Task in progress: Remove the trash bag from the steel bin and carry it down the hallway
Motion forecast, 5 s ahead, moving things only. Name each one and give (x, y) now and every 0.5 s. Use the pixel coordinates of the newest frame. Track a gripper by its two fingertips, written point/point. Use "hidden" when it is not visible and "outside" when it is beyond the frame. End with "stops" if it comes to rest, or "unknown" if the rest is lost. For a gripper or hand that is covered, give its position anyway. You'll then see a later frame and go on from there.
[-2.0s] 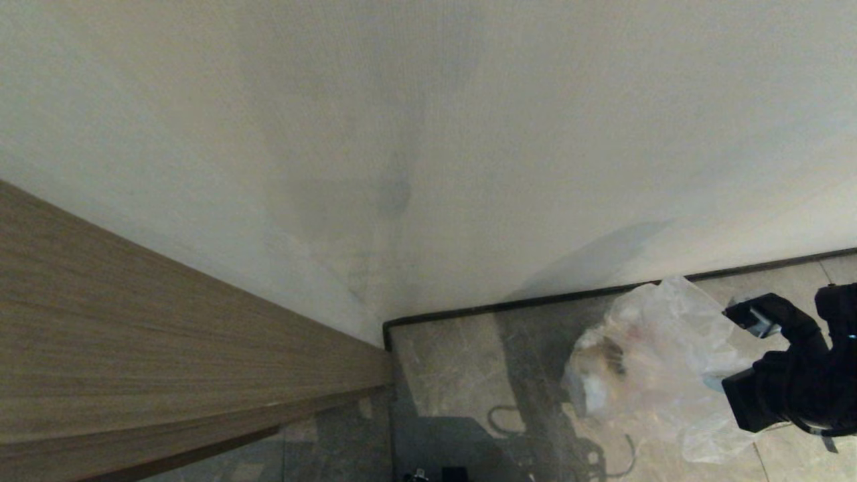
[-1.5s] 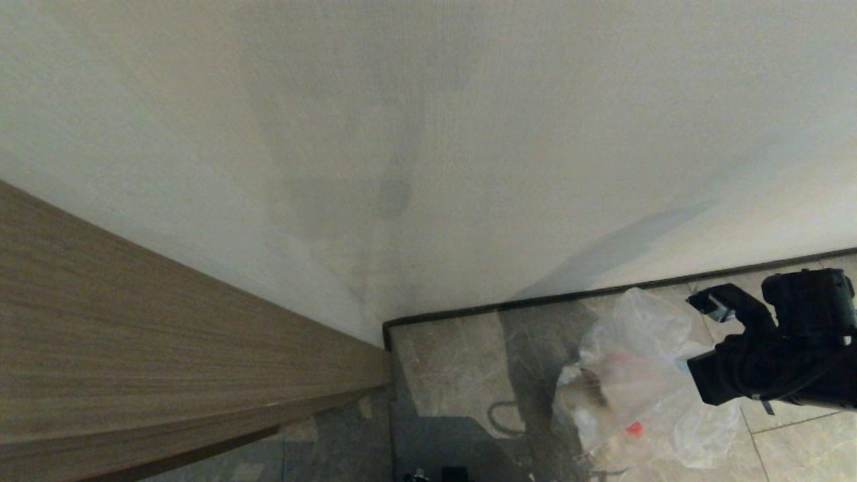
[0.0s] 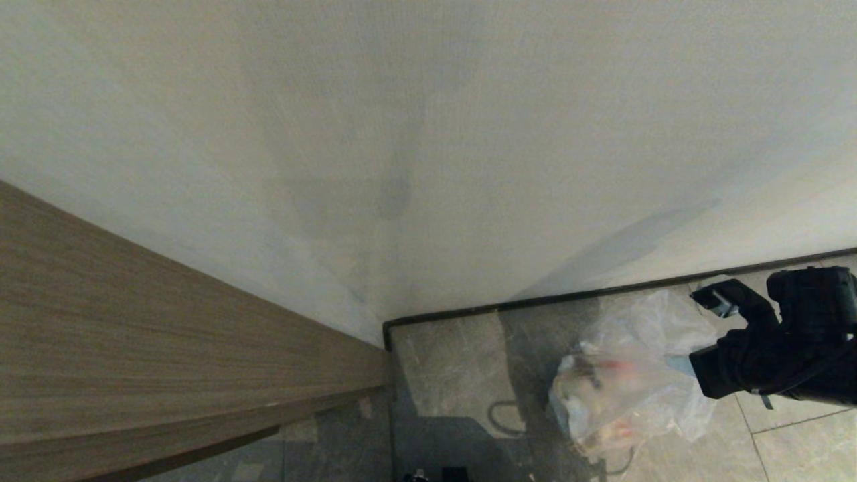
translucent plastic trash bag: (633, 374) (641, 377) (650, 382) (656, 380) (664, 381) (670, 383) (678, 382) (682, 383) (683, 387) (684, 392) (683, 397)
robot's right gripper: (672, 358)/(696, 348) (676, 359)/(723, 341) (675, 372)/(729, 350) (657, 346)/(711, 325) (675, 335)/(683, 331) (677, 340)/(686, 335) (662, 331)/(699, 313) (670, 325)/(721, 305) (674, 340)/(729, 316) (693, 358)/(754, 332) (674, 354)/(727, 326)

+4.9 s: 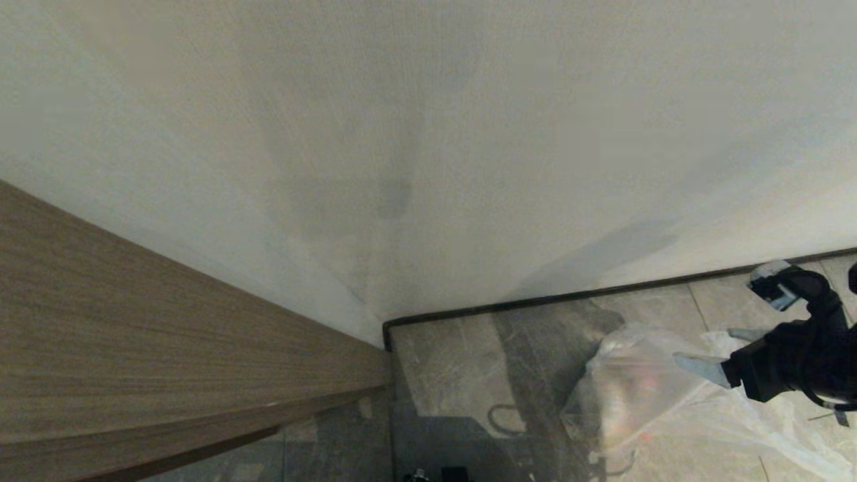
robot's right gripper: (680, 357)/(735, 329) (662, 355)/(711, 327) (654, 349)/(697, 321) (648, 340)/(685, 312) (648, 330)/(689, 304) (660, 311)/(709, 287) (686, 286)/(747, 266) (719, 295)/(790, 277) (798, 412)/outside outside outside

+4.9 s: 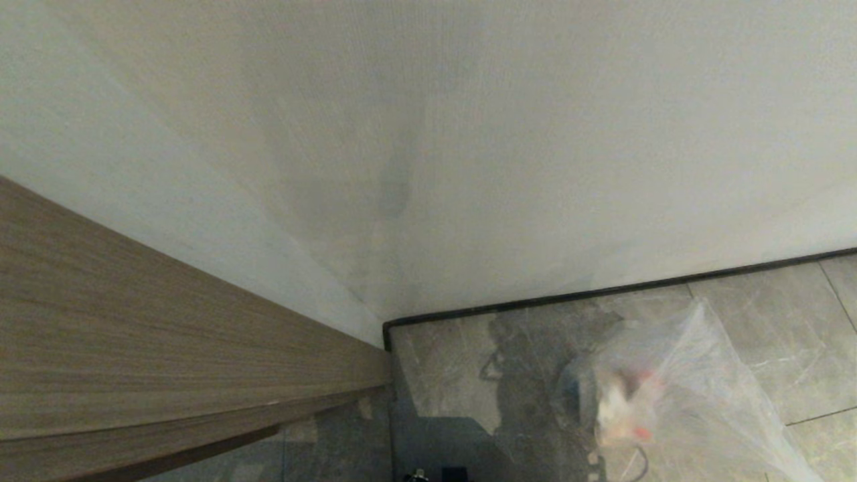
translucent plastic trash bag: (688, 394) (688, 394) (688, 394) (677, 403) (664, 415) (651, 429) (641, 443) (633, 458) (629, 466) stops

